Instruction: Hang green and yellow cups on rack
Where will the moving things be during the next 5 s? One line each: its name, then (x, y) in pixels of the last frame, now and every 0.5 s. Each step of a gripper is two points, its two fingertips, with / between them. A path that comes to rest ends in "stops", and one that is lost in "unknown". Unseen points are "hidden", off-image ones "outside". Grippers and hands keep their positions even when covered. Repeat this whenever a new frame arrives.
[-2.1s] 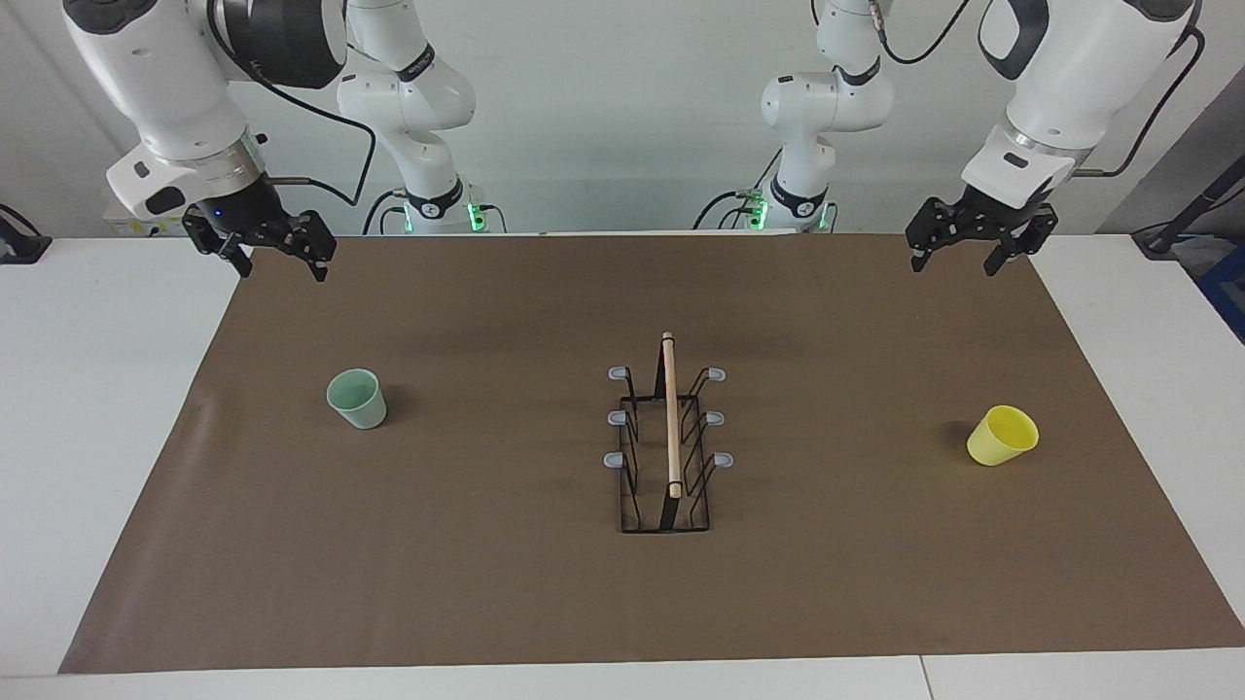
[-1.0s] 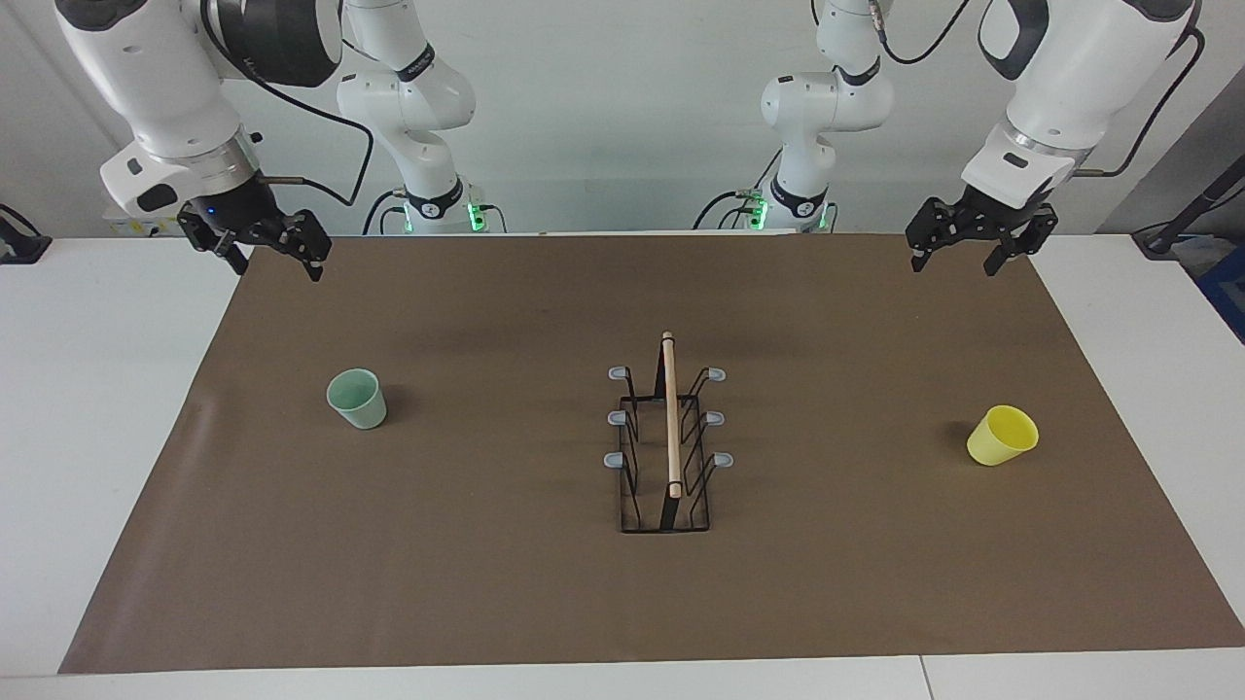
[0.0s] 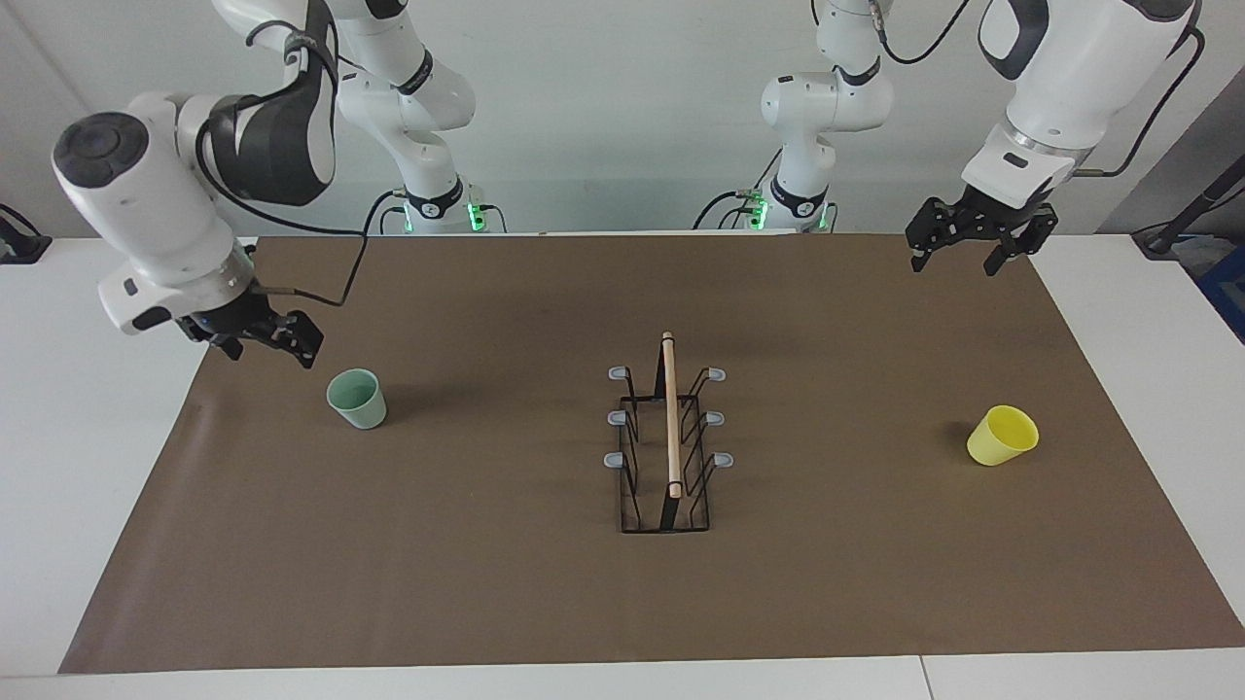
green cup: (356, 399) (356, 399) (356, 399) (356, 399) (356, 399) (356, 399) (356, 399) (356, 399) (355, 398) (357, 394) (376, 380)
robot's left gripper: (922, 266)/(989, 269) (922, 266)/(989, 269) (922, 266)/(989, 269) (907, 265)/(975, 269) (911, 264)/(979, 268) (933, 273)/(998, 275) (965, 342)/(1027, 339) (1022, 415)/(1060, 393) (1062, 465)/(1084, 428) (1064, 473)/(1051, 429) (1043, 459)/(1012, 415)
robot's right gripper: (243, 363)/(310, 370) (303, 421)/(371, 410) (348, 417)/(394, 380) (368, 409)/(402, 367) (373, 407)/(399, 365) (384, 414)/(399, 371) (379, 416)/(383, 372) (363, 422)/(366, 377) (356, 423)/(358, 384) (357, 420)/(364, 388) (371, 405)/(391, 374)

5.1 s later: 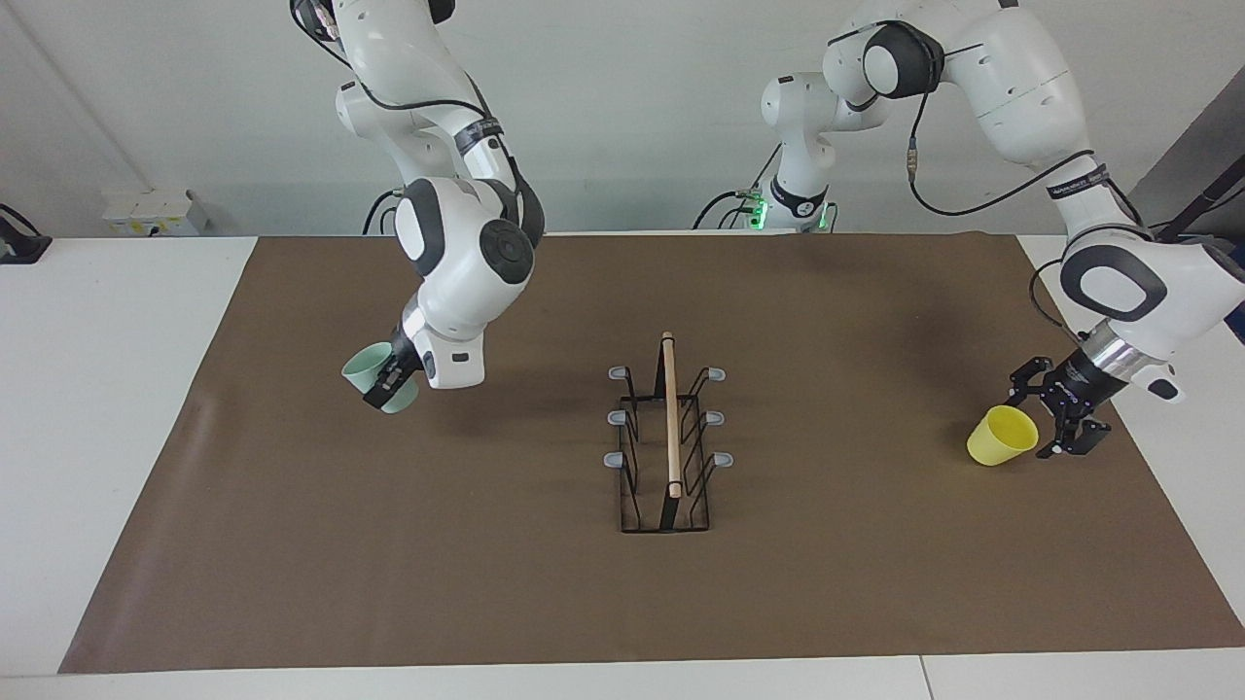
green cup: (379, 377) (420, 364) (460, 351) (526, 342) (554, 331) (571, 325) (596, 329) (616, 336) (617, 343) (625, 348) (628, 348)
yellow cup: (1002, 436) (1002, 436) (1002, 436) (998, 439) (996, 441) (990, 439) (985, 438) (979, 441) (981, 440) (1007, 423) (1015, 400)
robot's left gripper: (1044, 455)/(1011, 412) (1072, 451)/(1033, 408) (1067, 468)/(1021, 426) (1042, 471)/(996, 431) (1030, 468)/(986, 427) (1001, 462)/(960, 422) (997, 472)/(955, 432) (977, 478)/(946, 448) (992, 475)/(959, 447) (1022, 461)/(991, 433) (1017, 431)/(996, 404)
robot's right gripper: (371, 399)/(393, 369) (404, 383)/(436, 354) (464, 368)/(500, 336) (528, 376)/(564, 339) (555, 355)/(589, 318) (576, 349)/(608, 312) (610, 349)/(639, 314) (609, 360)/(638, 326) (619, 369)/(646, 335) stops

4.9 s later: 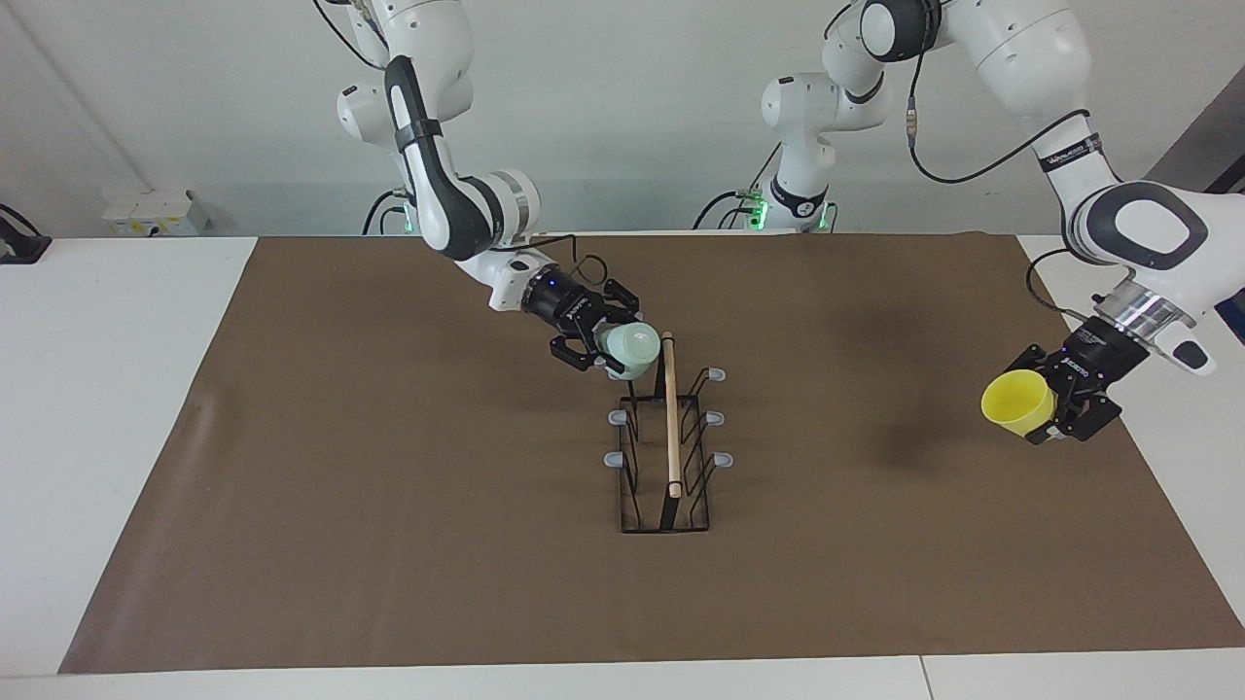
green cup: (628, 348) (625, 351) (622, 365) (622, 380) (626, 393) stops
yellow cup: (1021, 402) (968, 377) (904, 388) (846, 384) (774, 362) (758, 352) (746, 354) (727, 367) (718, 376) (711, 384) (709, 388)
robot's left gripper: (1025, 435)/(1000, 408) (950, 409)/(951, 383) (890, 428)/(901, 399) (825, 419)/(848, 394) (764, 388)/(792, 367) (759, 381)/(787, 362) (741, 386)/(770, 368) (724, 397)/(752, 378) (711, 393)/(751, 369) (715, 387)/(755, 360) (765, 396)/(818, 363)
robot's right gripper: (624, 368)/(650, 337) (620, 372)/(647, 341) (618, 389)/(644, 360) (608, 399)/(644, 359) (547, 401)/(593, 365) (489, 405)/(540, 374) (391, 425)/(437, 394) (346, 425)/(382, 388) (303, 416)/(347, 379) (280, 385)/(335, 350) (269, 336)/(342, 317)

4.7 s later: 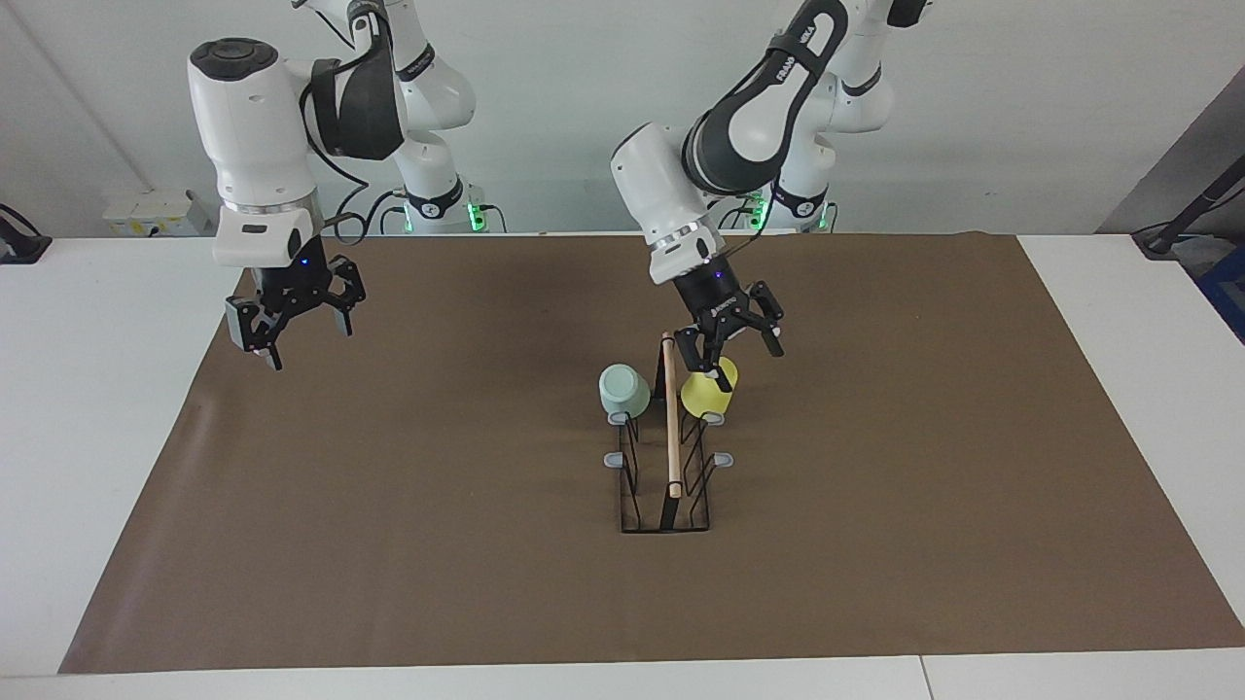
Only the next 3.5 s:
robot's left gripper: (731, 389)/(777, 357) (791, 389)/(852, 362) (901, 328)/(973, 323) (943, 269)/(1013, 276) (939, 263)/(1006, 271) (922, 257)/(989, 262) stops
robot's right gripper: (279, 365)/(342, 335) (265, 311)/(340, 301) (284, 272)/(352, 275) (288, 267)/(357, 269) (286, 264)/(355, 266) (279, 258)/(346, 261) (288, 258)/(356, 260) (291, 257)/(359, 259)

